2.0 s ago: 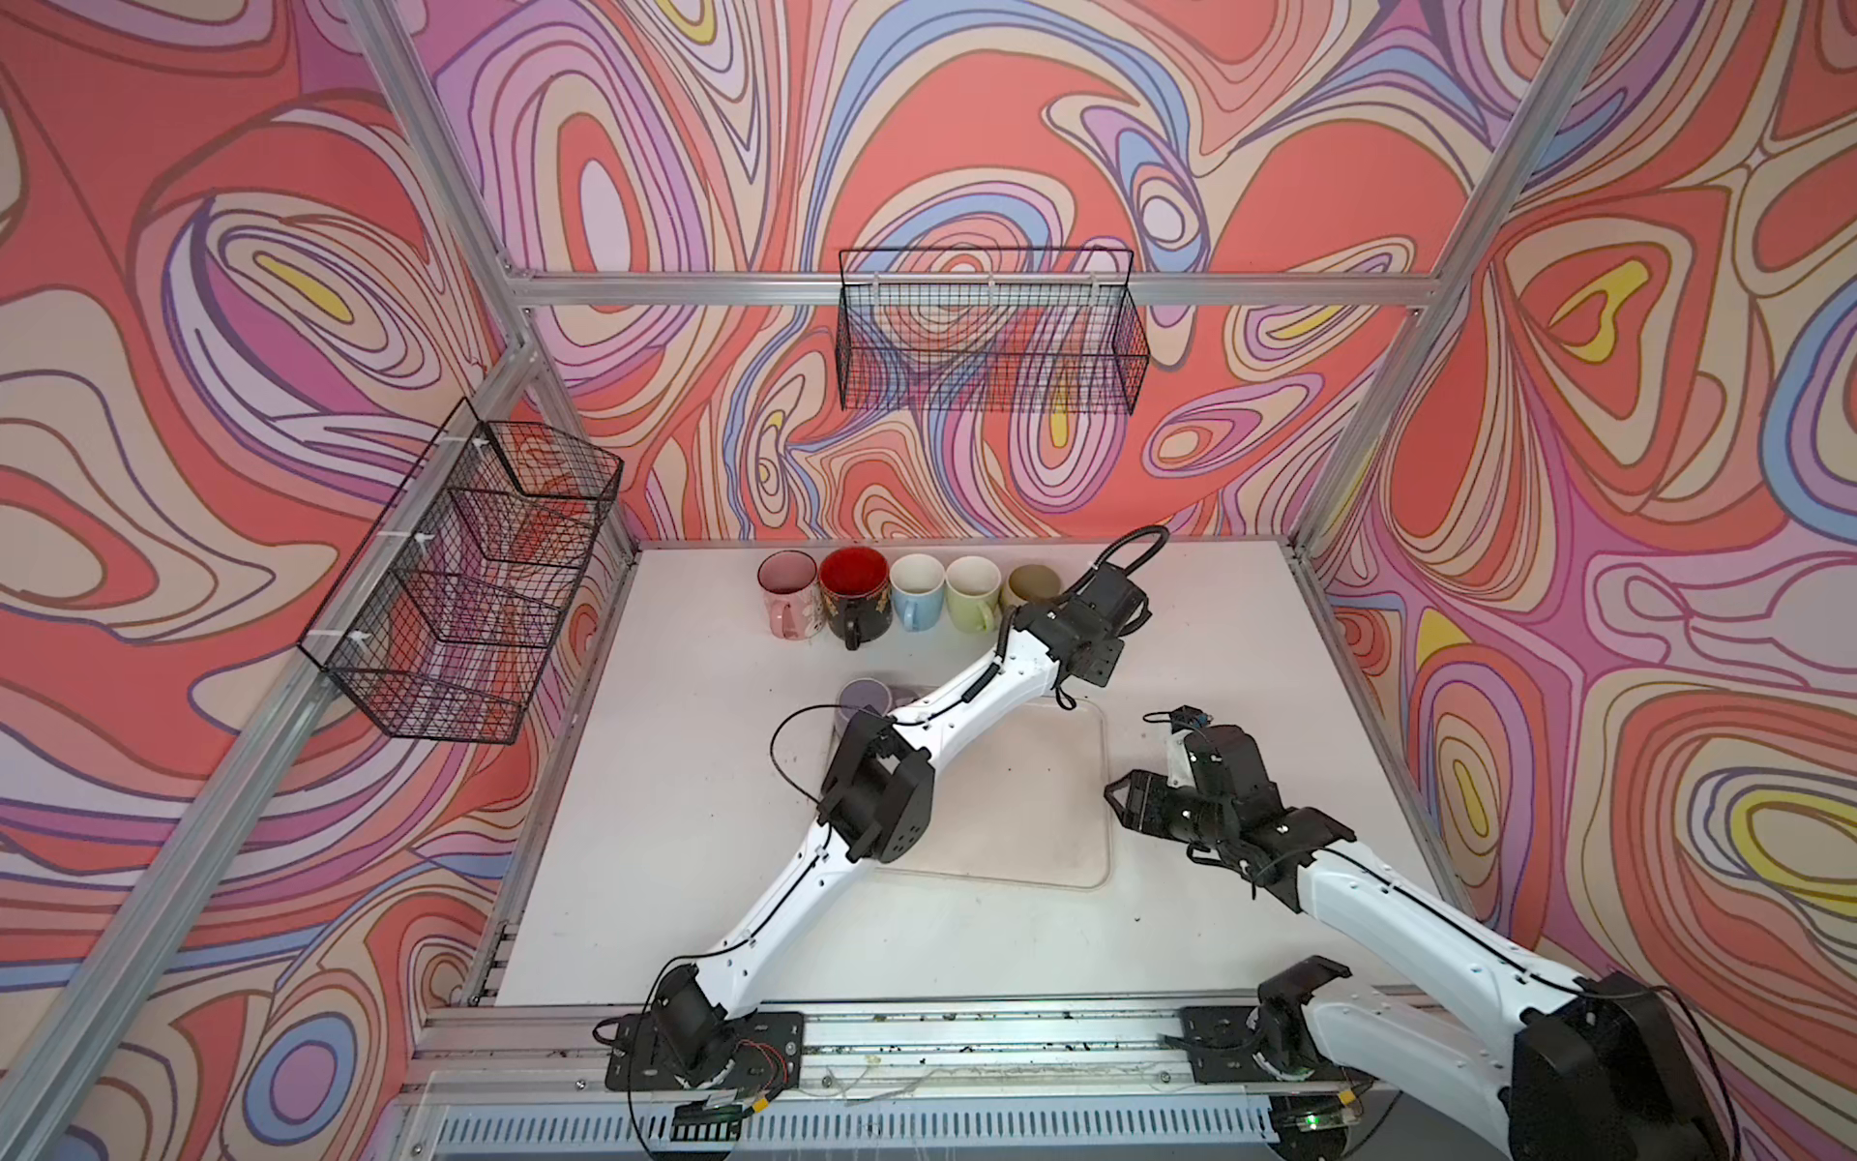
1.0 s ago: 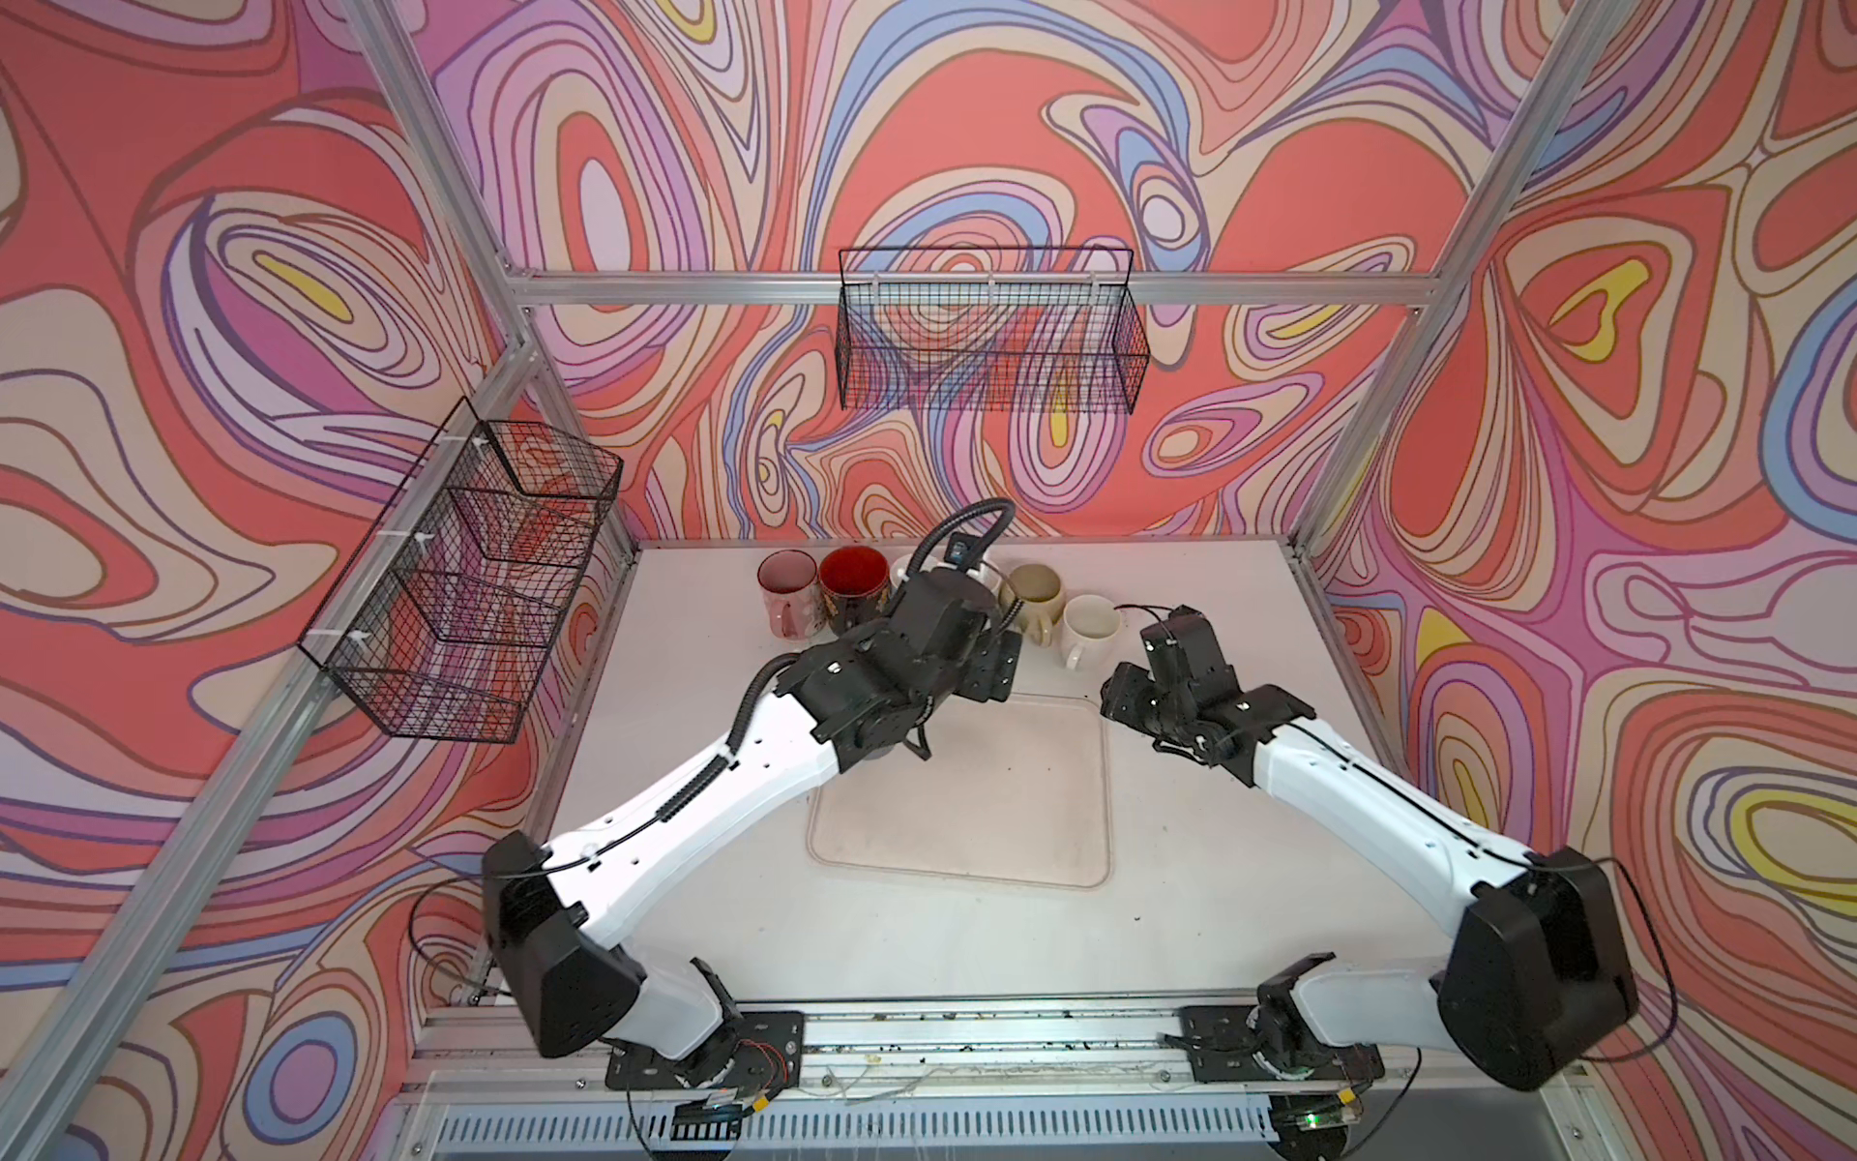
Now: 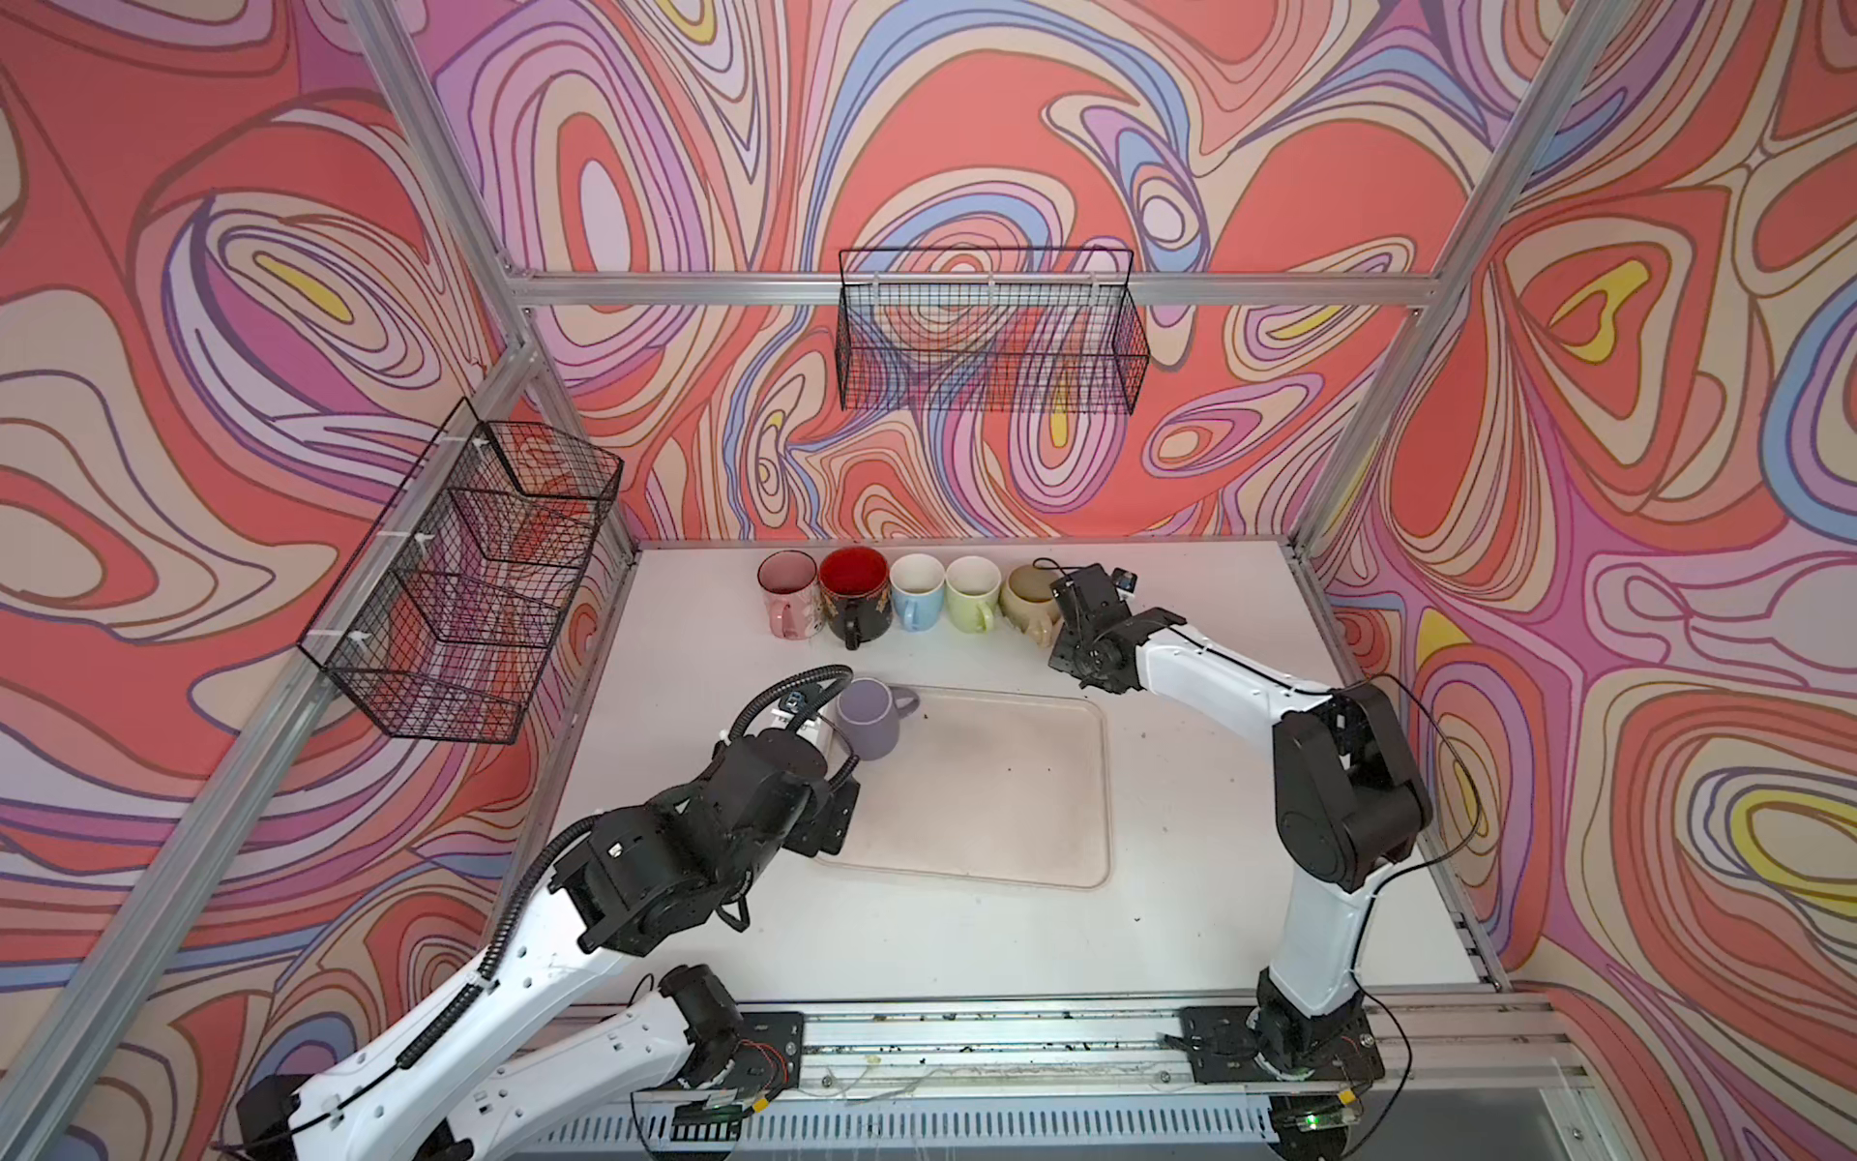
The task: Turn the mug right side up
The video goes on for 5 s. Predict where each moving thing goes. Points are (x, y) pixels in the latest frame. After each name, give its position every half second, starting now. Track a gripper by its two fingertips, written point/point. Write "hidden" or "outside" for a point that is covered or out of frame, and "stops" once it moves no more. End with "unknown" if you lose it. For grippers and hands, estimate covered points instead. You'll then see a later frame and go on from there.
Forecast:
robot's left gripper: (769, 751)/(849, 779) (770, 755)/(849, 785) (777, 758)/(854, 789) (783, 759)/(858, 791) (787, 761)/(862, 794) (786, 762)/(860, 793) (785, 761)/(858, 791) (861, 709)/(885, 719) (896, 671)/(897, 671) (917, 657)/(918, 658) (910, 666)/(912, 667)
robot's right gripper: (1067, 652)/(1101, 665) (1078, 663)/(1095, 668) (1087, 660)/(1092, 661) (1096, 652)/(1101, 653) (1097, 631)/(1103, 631) (1100, 619)/(1105, 619) (1092, 633)/(1116, 633) (1099, 633)/(1128, 637) (1076, 715)/(1101, 719) stops

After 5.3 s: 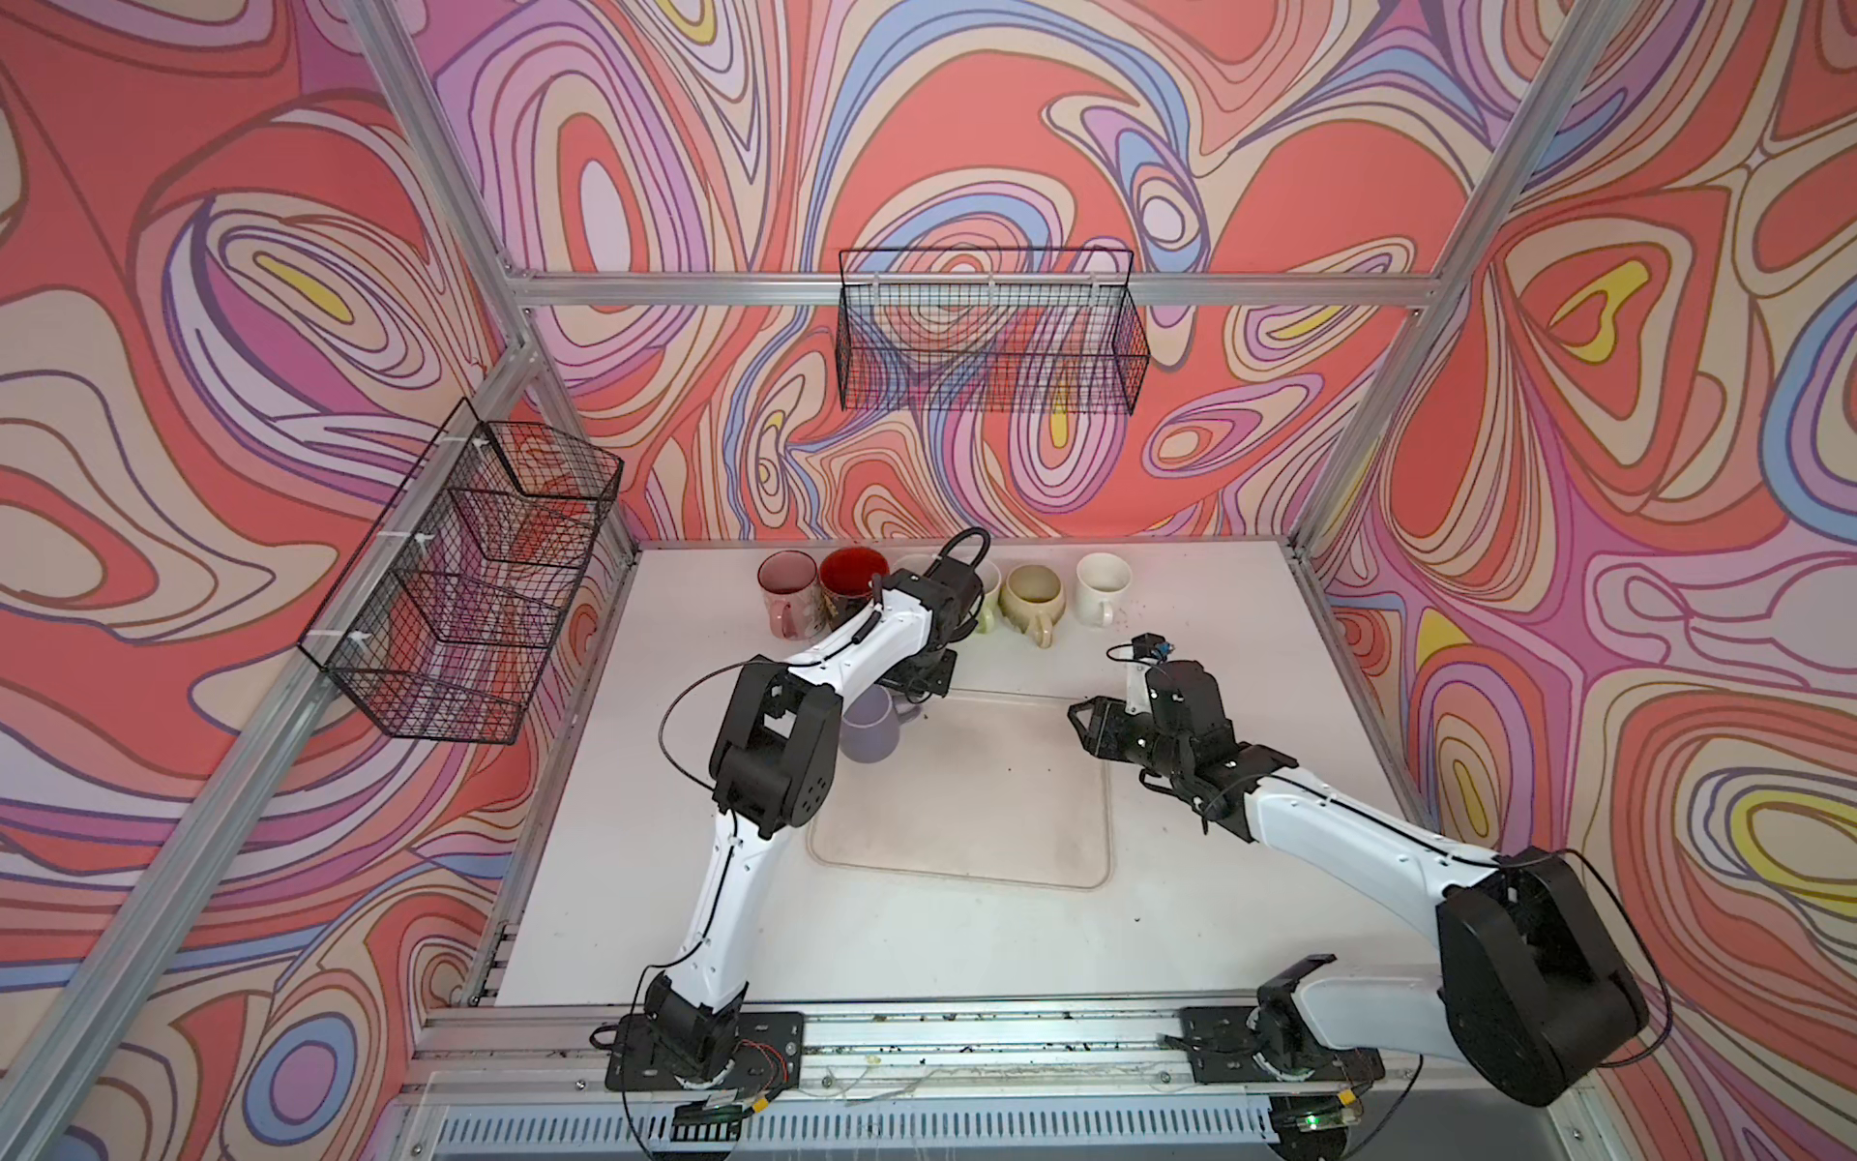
purple mug: (871, 723) (865, 746) (862, 761) hidden hidden hidden hidden hidden hidden hidden hidden
robot's left gripper: (907, 689)/(908, 689) (908, 717)/(909, 718) (909, 757)/(911, 758) (874, 798)/(876, 799) (842, 795)/(846, 796) (822, 805)/(864, 810) (822, 806)/(860, 809) (838, 812)/(858, 813) stops
robot's right gripper: (1070, 712)/(1092, 716) (1069, 717)/(1092, 721) (1068, 721)/(1091, 725) (1066, 728)/(1089, 732) (1064, 730)/(1087, 734) (1060, 731)/(1084, 735) (1042, 720)/(1074, 722) (1035, 718)/(1076, 721) stops

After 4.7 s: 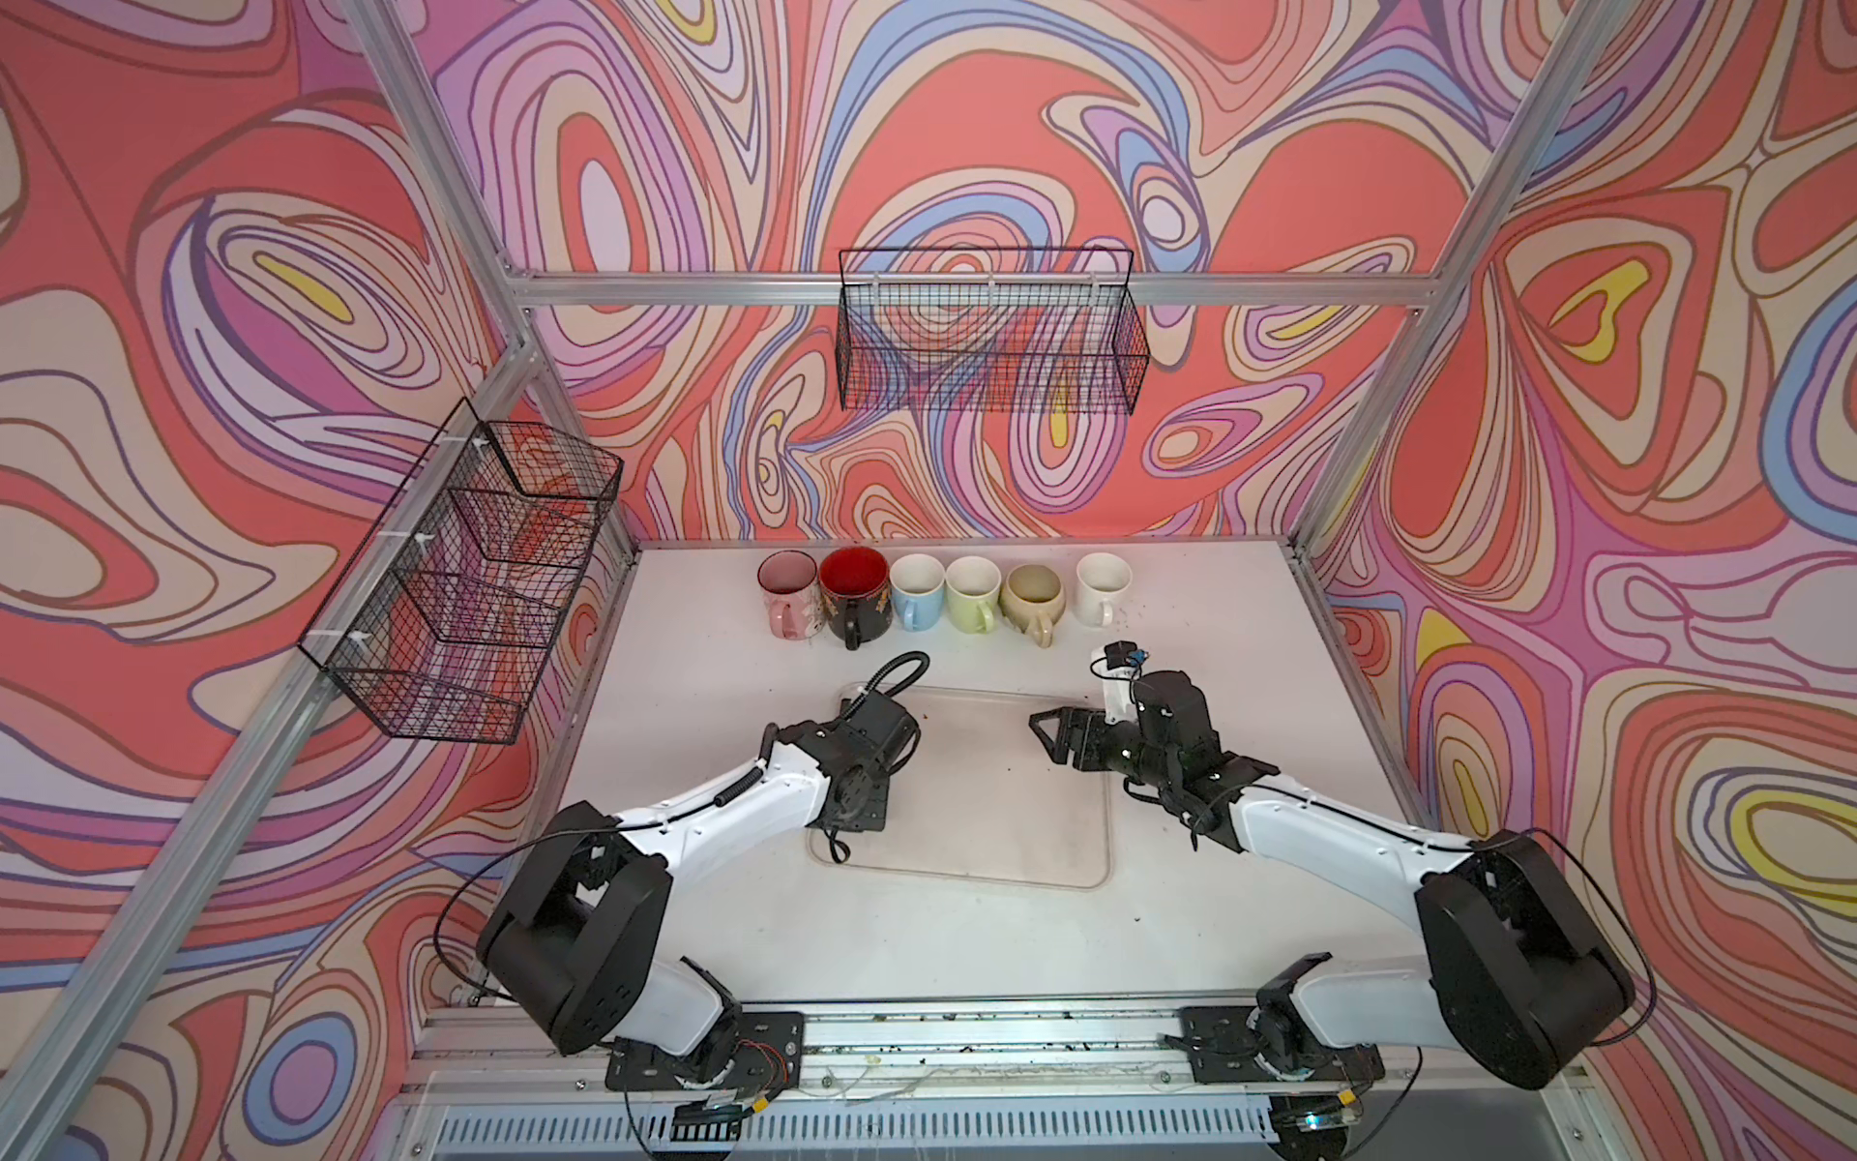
purple mug: hidden hidden (897, 726) (937, 666) (970, 626) (985, 609) stops
robot's left gripper: (838, 807)/(850, 808) (842, 796)/(854, 797) (874, 759)/(886, 759) (928, 704)/(938, 703) (970, 669)/(977, 668) (983, 662)/(989, 661) (995, 653)/(1000, 652) (999, 651)/(1004, 650) (1002, 649)/(1006, 648) (988, 654)/(999, 653) (991, 658)/(994, 657)
robot's right gripper: (1031, 721)/(1074, 722) (1021, 722)/(1068, 722) (1009, 734)/(1029, 734) (1008, 728)/(1015, 730) (1012, 708)/(1014, 704) (1012, 672)/(1011, 668) (1009, 652)/(1008, 650) stops

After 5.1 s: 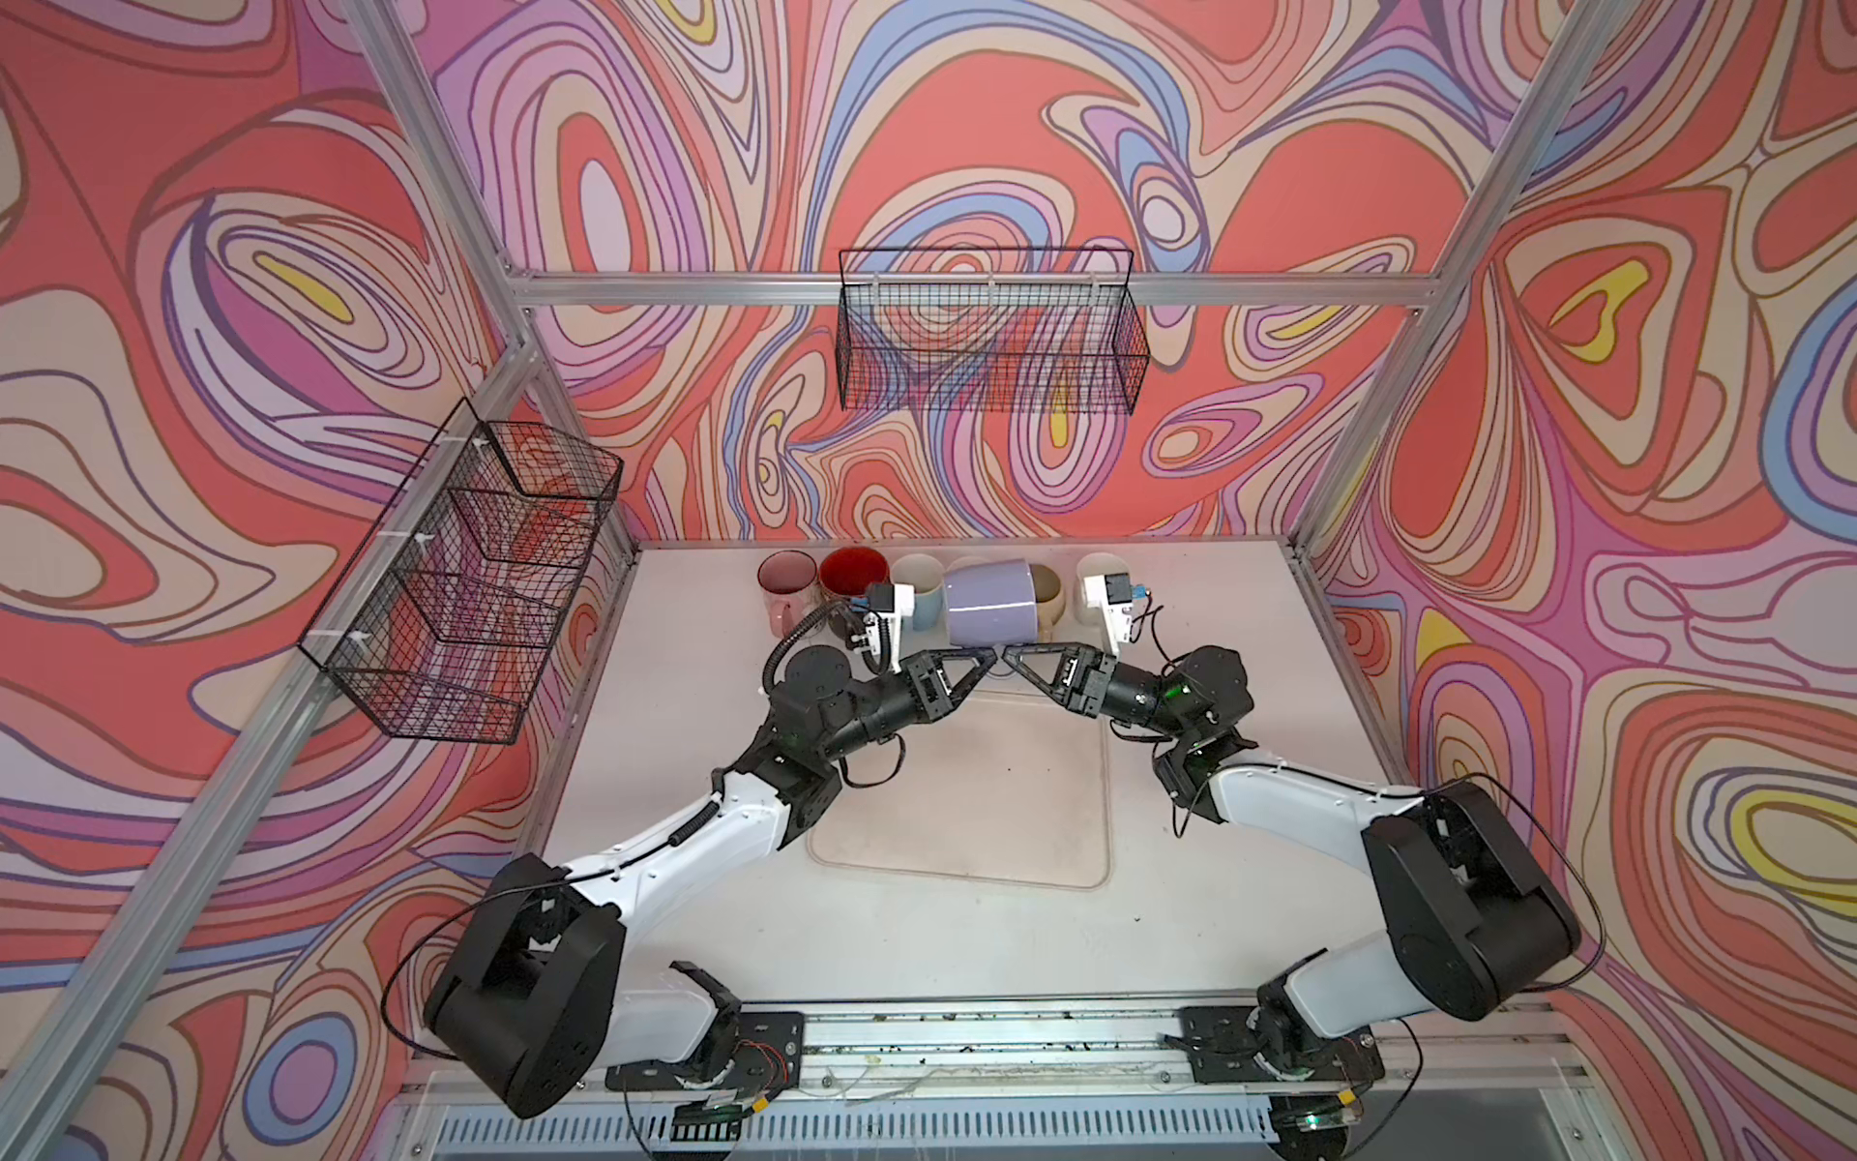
purple mug: (989, 607) (993, 609) (995, 607) (998, 607) (1024, 607) (1068, 615) (1128, 630) (1157, 624) (1161, 612) stops
robot's left gripper: (991, 659)/(995, 657) (994, 661)/(998, 660) (997, 659)/(1001, 657) (976, 665)/(996, 660) (943, 670)/(973, 665) (855, 700)/(910, 695) (770, 733)/(851, 738) (760, 754)/(843, 764) stops
robot's right gripper: (1006, 652)/(1005, 652) (1002, 653)/(1000, 653) (1000, 653)/(1000, 653) (1002, 653)/(1001, 654) (1016, 662)/(1016, 663) (1062, 665)/(1066, 666) (1123, 671)/(1128, 674) (1147, 658)/(1153, 661) (1156, 644)/(1162, 646) stops

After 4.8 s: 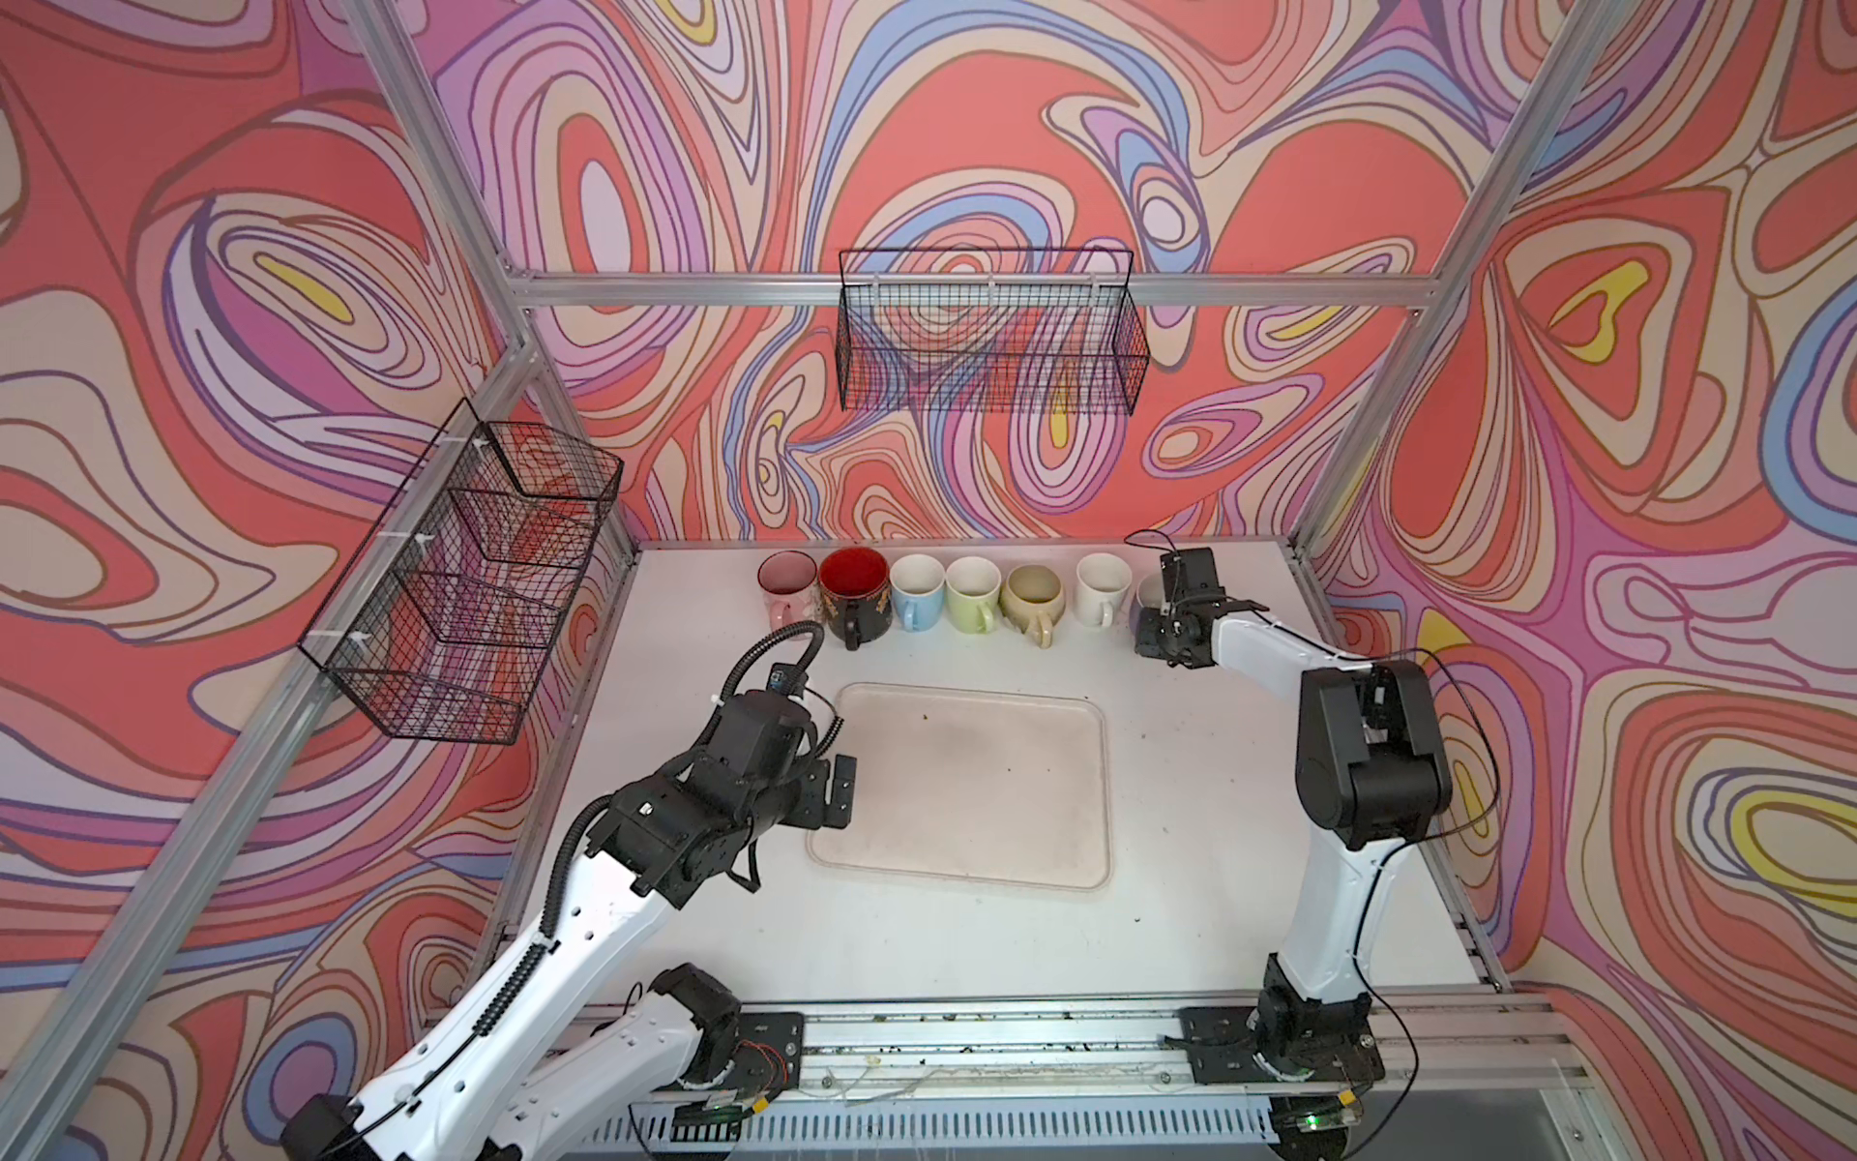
robot's left gripper: (768, 759)/(850, 772) (770, 759)/(851, 773) (770, 760)/(851, 774) (770, 760)/(851, 774) (764, 758)/(846, 771) (728, 753)/(814, 760) (683, 750)/(773, 743) (662, 714)/(742, 695) (695, 680)/(769, 671) (704, 680)/(777, 673) (709, 697)/(781, 690)
robot's right gripper: (1157, 637)/(1163, 638) (1155, 627)/(1160, 628) (1151, 621)/(1160, 622) (1145, 625)/(1168, 627) (1167, 600)/(1196, 604) (1200, 628)/(1237, 639) (1190, 686)/(1242, 706) (1207, 686)/(1271, 709) (1190, 672)/(1255, 692) (1183, 670)/(1249, 686) (1170, 673)/(1238, 685)

